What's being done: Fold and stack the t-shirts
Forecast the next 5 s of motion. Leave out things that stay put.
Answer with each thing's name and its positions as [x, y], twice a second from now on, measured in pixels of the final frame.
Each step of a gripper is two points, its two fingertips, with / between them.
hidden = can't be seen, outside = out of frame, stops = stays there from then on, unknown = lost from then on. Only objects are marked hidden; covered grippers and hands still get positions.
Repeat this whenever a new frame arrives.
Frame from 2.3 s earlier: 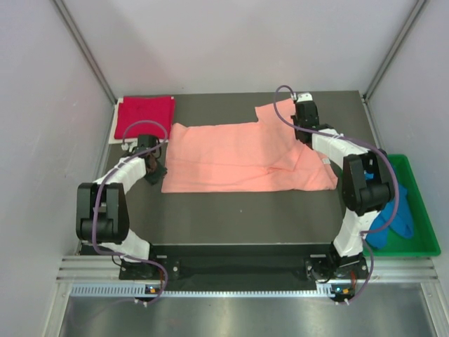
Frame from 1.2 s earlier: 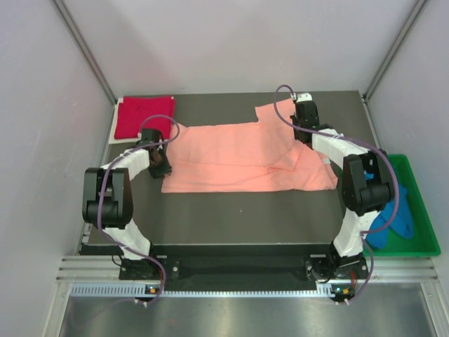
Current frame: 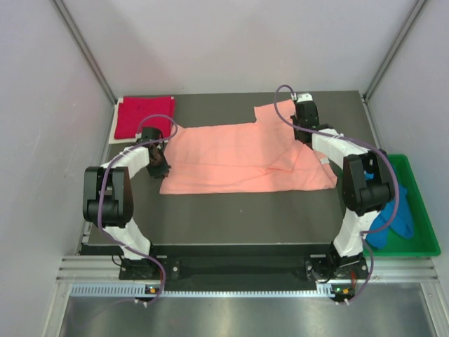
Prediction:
robot's left gripper: [164, 176]/[166, 176] [164, 176]/[167, 175] [164, 173]/[167, 172] [163, 176]/[167, 174] [163, 178]/[163, 178] [159, 182]/[159, 182] [159, 182]/[159, 182] [156, 174]/[162, 172] [162, 168]/[167, 166] [163, 167]/[163, 167] [162, 167]/[162, 167]
robot's right gripper: [302, 132]/[302, 132] [302, 133]/[302, 133] [302, 133]/[302, 133] [302, 133]/[302, 133] [304, 132]/[304, 132] [307, 127]/[307, 127] [307, 125]/[307, 125] [305, 125]/[305, 125] [305, 124]/[305, 124] [310, 125]/[310, 125] [316, 125]/[316, 125]

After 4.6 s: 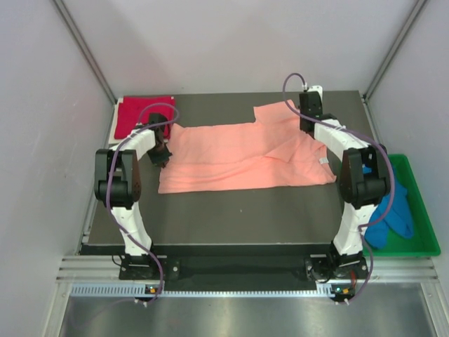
robot's left gripper: [163, 167]/[163, 167] [162, 167]/[163, 167] [164, 163]/[167, 161] [166, 164]/[172, 160] [169, 195]/[180, 186] [166, 197]/[176, 189] [164, 191]/[164, 191] [162, 192]/[162, 192] [156, 186]/[162, 182] [172, 188]/[178, 184] [164, 192]/[170, 187]
robot's right gripper: [312, 125]/[312, 125] [317, 125]/[317, 125] [319, 127]/[322, 127] [329, 154]/[334, 157] [325, 170]/[330, 174] [328, 179]/[331, 182] [337, 183]/[337, 183] [335, 192]/[335, 192] [336, 190]/[339, 192] [330, 186]/[332, 187] [336, 187]/[339, 190]

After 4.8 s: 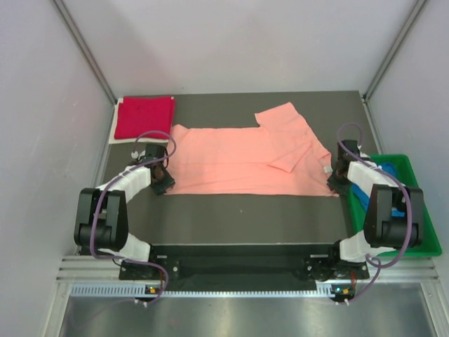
robot's left gripper: [165, 192]/[171, 188] [161, 172]/[170, 166] [184, 178]/[192, 172] [186, 176]/[193, 171] [186, 175]/[193, 169] [185, 172]/[193, 166] [185, 146]/[192, 142] [172, 134]/[180, 130] [178, 140]/[186, 136] [188, 143]/[196, 140] [175, 136]/[183, 131]
robot's right gripper: [335, 190]/[337, 192] [327, 163]/[336, 170] [292, 156]/[307, 168] [283, 154]/[296, 167] [273, 140]/[286, 152] [270, 126]/[285, 133] [292, 102]/[303, 106] [291, 102]/[301, 107] [289, 100]/[295, 105] [287, 104]/[291, 106] [288, 107]/[288, 107]

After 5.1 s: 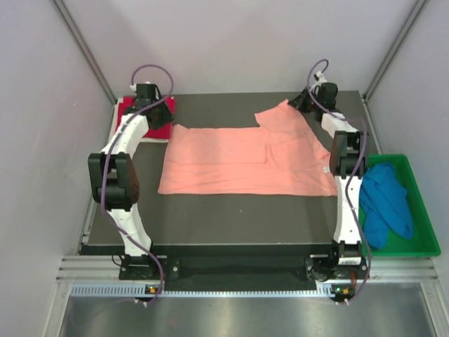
salmon pink t-shirt: [249, 157] [249, 156] [248, 159] [247, 163] [246, 166] [246, 167] [246, 168] [246, 168] [246, 168] stops
robot's left gripper: [165, 125]/[173, 121] [163, 119]/[170, 114] [165, 134]/[172, 129] [165, 146]/[173, 140] [161, 143]/[170, 137] [165, 139]/[173, 133] [166, 166]/[173, 161] [165, 181]/[170, 176] [161, 186]/[167, 181] [156, 192]/[162, 187] [158, 156]/[165, 150]
robot's right gripper: [287, 103]/[287, 103] [287, 95]/[287, 95] [292, 132]/[292, 132] [300, 156]/[300, 156] [312, 168]/[312, 168] [314, 178]/[314, 178] [314, 182]/[314, 182] [315, 185]/[315, 185] [313, 188]/[313, 188] [315, 192]/[315, 192] [316, 184]/[324, 188]

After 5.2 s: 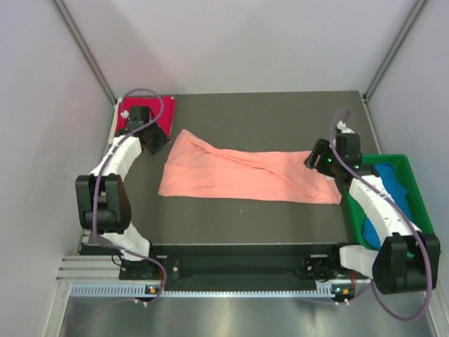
robot's left gripper: [162, 148]/[169, 142] [156, 159]/[160, 153] [161, 168]/[165, 162] [161, 167]/[165, 161] [160, 167]/[164, 161] [151, 163]/[157, 156] [160, 167]/[165, 160] [163, 174]/[168, 167] [165, 167]/[168, 162] [169, 163]/[169, 163] [170, 162]/[170, 162]
robot's right gripper: [305, 162]/[319, 167] [222, 118]/[233, 117] [204, 137]/[214, 137] [194, 144]/[202, 144] [184, 145]/[191, 143] [179, 169]/[186, 164] [191, 169]/[197, 164] [250, 141]/[262, 144] [323, 168]/[331, 177] [318, 187]/[322, 195] [314, 188]/[317, 195]

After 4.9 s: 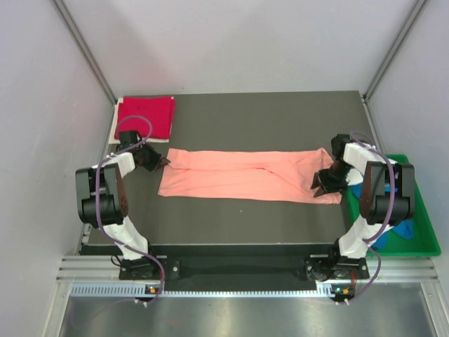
robot's right gripper: [314, 190]/[316, 196] [316, 184]/[319, 192] [318, 180]/[320, 189] [317, 181]/[318, 188] [315, 187]/[316, 194] [315, 189]/[315, 193] [317, 189]/[318, 189] [316, 185]/[318, 190] [312, 187]/[313, 192] [316, 188]/[317, 190] [318, 187]/[318, 187]

